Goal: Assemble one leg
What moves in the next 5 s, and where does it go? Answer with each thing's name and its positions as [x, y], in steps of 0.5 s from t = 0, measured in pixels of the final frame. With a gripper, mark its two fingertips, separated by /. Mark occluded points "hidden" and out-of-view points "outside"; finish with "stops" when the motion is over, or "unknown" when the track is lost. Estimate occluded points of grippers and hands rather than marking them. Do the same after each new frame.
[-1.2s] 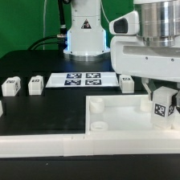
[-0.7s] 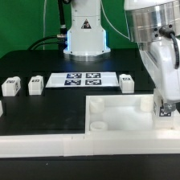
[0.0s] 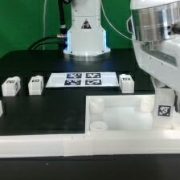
robot gripper: [158, 96]/[178, 114] [148, 101]/[178, 108] [144, 104]/[178, 105] [148, 104]/[176, 107] [148, 102]/[165, 111] [159, 96]/[164, 109] [157, 95]/[171, 111] [151, 97]/[178, 107] [145, 102]/[178, 105] [149, 101]/[176, 106] [155, 99]/[170, 109]

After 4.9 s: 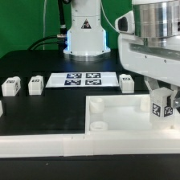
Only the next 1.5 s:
white table leg with tags: [162, 110] [162, 111] [158, 110] [156, 109]
white square tabletop: [127, 116] [126, 111] [124, 112] [123, 114]
robot gripper: [153, 99]/[172, 108] [160, 100]/[164, 111] [160, 99]/[162, 114] [159, 98]/[162, 116]

